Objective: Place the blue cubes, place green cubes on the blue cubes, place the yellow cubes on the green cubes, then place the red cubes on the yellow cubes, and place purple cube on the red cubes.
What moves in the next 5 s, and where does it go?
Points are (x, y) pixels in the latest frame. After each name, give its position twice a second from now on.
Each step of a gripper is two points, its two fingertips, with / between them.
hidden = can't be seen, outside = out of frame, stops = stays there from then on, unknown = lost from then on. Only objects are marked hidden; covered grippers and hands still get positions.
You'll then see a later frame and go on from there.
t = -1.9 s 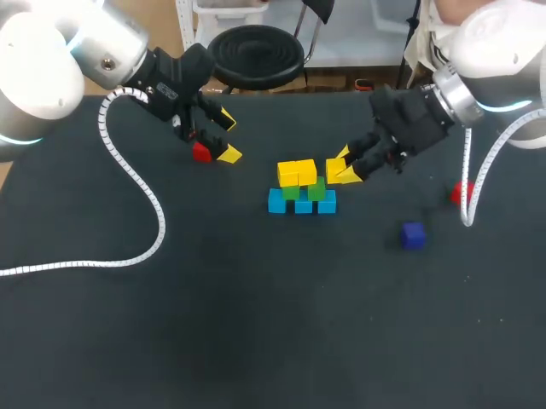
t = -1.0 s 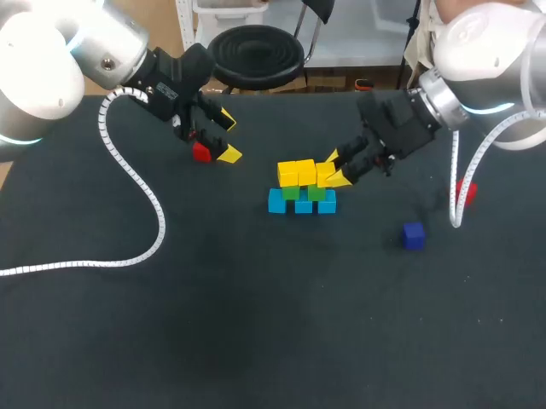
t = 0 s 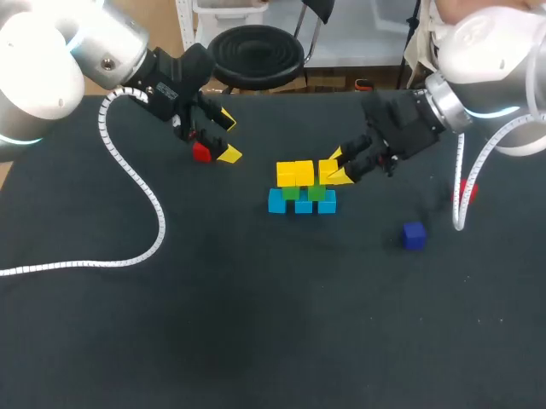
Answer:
robot's right gripper: (331, 179)/(330, 168) (329, 179)/(327, 167) (325, 178)/(323, 167) (324, 180)/(323, 169) (325, 181)/(323, 170) (325, 187)/(322, 164) (334, 192)/(328, 158) (367, 194)/(359, 156) (390, 201)/(380, 161) (426, 207)/(414, 166) (428, 210)/(417, 168)

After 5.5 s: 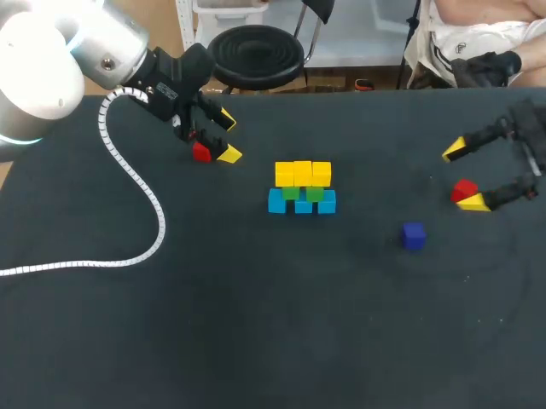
red cube: (464, 193) (464, 193) (464, 193) (464, 193) (464, 193) (464, 193) (463, 193) (459, 189) (453, 186) (449, 185) (449, 185)
robot's right gripper: (461, 203)/(449, 159) (521, 206)/(494, 156) (518, 197)/(490, 153) (527, 206)/(487, 166) (497, 202)/(456, 170) (495, 202)/(452, 177) (490, 201)/(454, 181) (482, 203)/(449, 183) (489, 200)/(449, 173) (477, 197)/(441, 168) (469, 195)/(432, 167)

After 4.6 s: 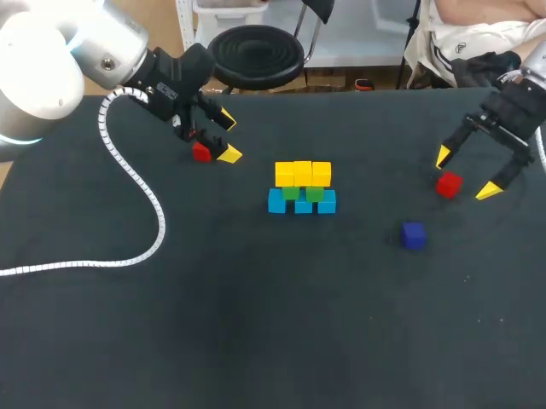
red cube: (449, 185) (449, 185) (442, 185) (425, 186) (400, 190) (393, 186) (393, 184) (393, 184) (393, 184) (394, 178) (397, 156)
robot's right gripper: (475, 197)/(439, 168) (468, 196)/(432, 168) (456, 187)/(442, 176) (435, 181)/(425, 172) (398, 192)/(392, 183) (397, 188)/(394, 176) (418, 196)/(409, 160) (409, 194)/(396, 158) (402, 193)/(390, 164) (396, 183)/(392, 171) (399, 160)/(394, 147)

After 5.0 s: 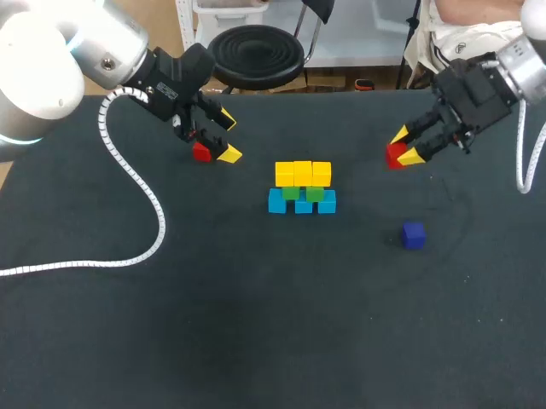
red cube: (397, 156) (384, 130) (384, 130) (377, 129) (349, 131) (322, 153) (319, 164) (318, 164) (319, 164) (323, 168) (323, 168)
robot's right gripper: (399, 160)/(394, 147) (387, 134)/(381, 120) (387, 135)/(381, 120) (375, 130)/(370, 115) (346, 136)/(344, 122) (319, 161)/(317, 147) (320, 168)/(319, 155) (320, 168)/(319, 155) (320, 168)/(319, 155) (324, 174)/(324, 162) (326, 171)/(326, 158)

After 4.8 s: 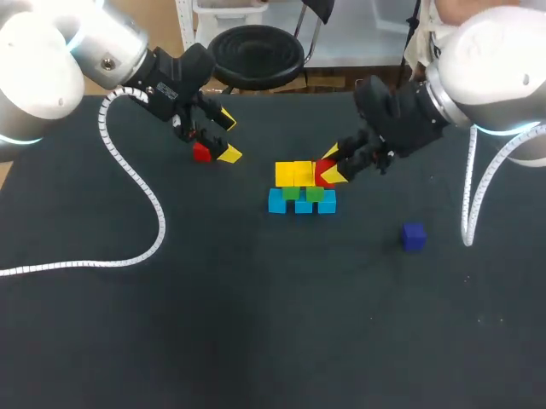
red cube: (325, 173) (320, 161) (320, 164) (317, 162) stops
robot's right gripper: (325, 177)/(326, 164) (320, 165)/(320, 153) (321, 169)/(320, 157) (318, 167)/(317, 155) (318, 166)/(317, 154) (316, 165)/(316, 153) (316, 164)/(315, 153) (315, 164)/(315, 153) (315, 166)/(314, 151) (320, 169)/(320, 135) (339, 174)/(337, 134)

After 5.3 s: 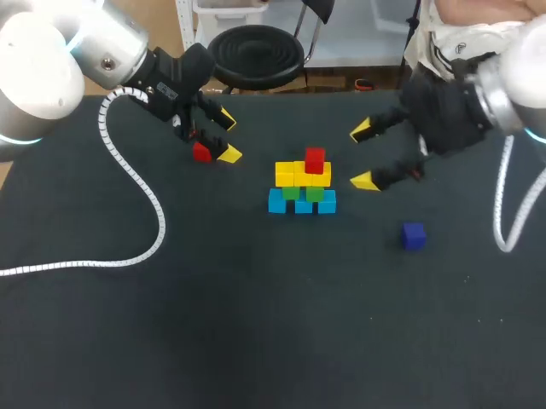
robot's left gripper: (231, 127)/(236, 157) (231, 127)/(236, 157) (231, 127)/(236, 157) (201, 108)/(203, 139) (206, 102)/(205, 130) (190, 111)/(183, 143) (194, 123)/(185, 152) (198, 134)/(188, 162) (199, 134)/(191, 162) (199, 137)/(192, 159) (197, 142)/(193, 155)
robot's right gripper: (355, 181)/(355, 139) (393, 167)/(384, 123) (397, 163)/(387, 121) stops

